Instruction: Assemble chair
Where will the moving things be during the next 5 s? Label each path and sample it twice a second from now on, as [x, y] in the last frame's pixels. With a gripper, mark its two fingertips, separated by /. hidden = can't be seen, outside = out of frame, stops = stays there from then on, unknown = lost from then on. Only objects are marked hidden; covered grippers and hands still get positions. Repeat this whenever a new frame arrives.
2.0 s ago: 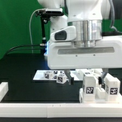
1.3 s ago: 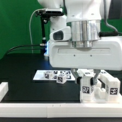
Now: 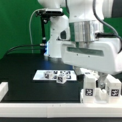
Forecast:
gripper: [82, 81]/[97, 86] [80, 83]/[103, 85] [87, 83]/[96, 85] [92, 81]/[94, 85] [93, 82]/[93, 86] [88, 81]/[100, 87] [79, 83]/[102, 87] [85, 84]/[95, 86] [88, 83]/[92, 86] [90, 84]/[90, 87] [90, 81]/[92, 88]

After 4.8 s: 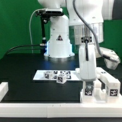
white chair leg: [88, 91] [88, 91] [88, 91] [88, 91] [88, 91] [89, 92] [89, 92] [89, 92] [86, 91] [78, 75] [73, 76]
white chair leg: [113, 92] [113, 92] [113, 92] [113, 92] [113, 92] [113, 92] [113, 92] [112, 92] [110, 92] [104, 76] [98, 76]
white chair seat: [98, 98] [98, 98] [98, 98] [98, 98] [98, 98] [98, 98] [98, 98] [97, 98] [96, 98] [89, 83] [84, 79]
gripper: [90, 84]/[90, 88] [91, 75]/[95, 82] [90, 76]/[100, 81] [85, 74]/[105, 76] [75, 76]/[97, 76] [69, 91]/[91, 91] [68, 101]/[90, 101] [71, 101]/[86, 102] [78, 101]/[79, 101] [70, 80]/[71, 80] [69, 78]/[70, 78]

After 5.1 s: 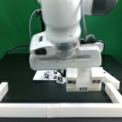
white chair leg: [72, 77] [74, 83] [76, 88] [76, 90] [79, 93] [83, 94] [85, 93] [80, 93] [77, 92] stops
white chair leg: [97, 77] [98, 82] [98, 87] [98, 90] [101, 93] [105, 94] [107, 95] [101, 96] [97, 96] stops
white chair seat: [83, 79] [84, 79] [84, 79] [85, 81] [87, 83] [91, 84] [94, 84] [93, 82] [92, 81] stops
gripper: [66, 76]/[67, 76] [62, 73]/[63, 73] [66, 75]/[67, 75] [69, 78]/[70, 78] [69, 79]/[70, 79] [78, 78]/[79, 78] [80, 79]/[81, 79] [72, 78]/[88, 80] [65, 75]/[86, 78] [73, 55]/[94, 56] [78, 56]/[100, 57]

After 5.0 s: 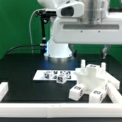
white chair backrest: [97, 77] [97, 77] [97, 77] [97, 77] [97, 77] [97, 77] [97, 77] [96, 77] [97, 66] [98, 52] [97, 45]
gripper: [78, 56]/[100, 57] [81, 49]/[100, 49] [80, 51]/[99, 50] [80, 56]/[97, 56] [80, 69]/[96, 68] [81, 72]/[97, 71] [82, 80]/[98, 79] [80, 84]/[95, 82] [84, 83]/[91, 83] [88, 61]/[95, 60] [87, 47]/[95, 46]

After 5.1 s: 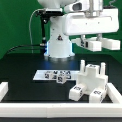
white chair backrest: [97, 43] [100, 41] [100, 43] [100, 47] [99, 46] [98, 48] [96, 49] [96, 55] [95, 57] [93, 62] [94, 65]
gripper: [87, 47]/[95, 46] [87, 47]/[95, 46] [85, 49]/[93, 48] [85, 49]/[93, 50] [82, 48]/[91, 49] [80, 49]/[88, 50] [78, 50]/[86, 51] [78, 56]/[87, 57] [77, 59]/[85, 59] [76, 64]/[84, 65] [77, 67]/[85, 68]

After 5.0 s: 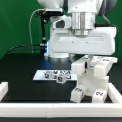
white chair leg: [78, 94] [79, 94] [79, 90] [79, 83] [79, 83] [79, 84] [79, 87] [79, 92] [79, 96] stops
white chair leg: [99, 98] [100, 98] [100, 94] [99, 86] [99, 86] [100, 87] [100, 90] [101, 94] [101, 98] stops
white chair backrest: [94, 65] [95, 66] [94, 70] [95, 70] [95, 70] [94, 69] [94, 69] [93, 69] [92, 69] stops
gripper: [77, 67]/[85, 68] [75, 67]/[86, 68] [71, 68]/[90, 70] [70, 70]/[89, 71] [77, 48]/[96, 47] [83, 53]/[103, 53] [83, 67]/[104, 68] [83, 69]/[104, 69] [83, 69]/[104, 69] [82, 69]/[104, 69] [54, 52]/[76, 51]

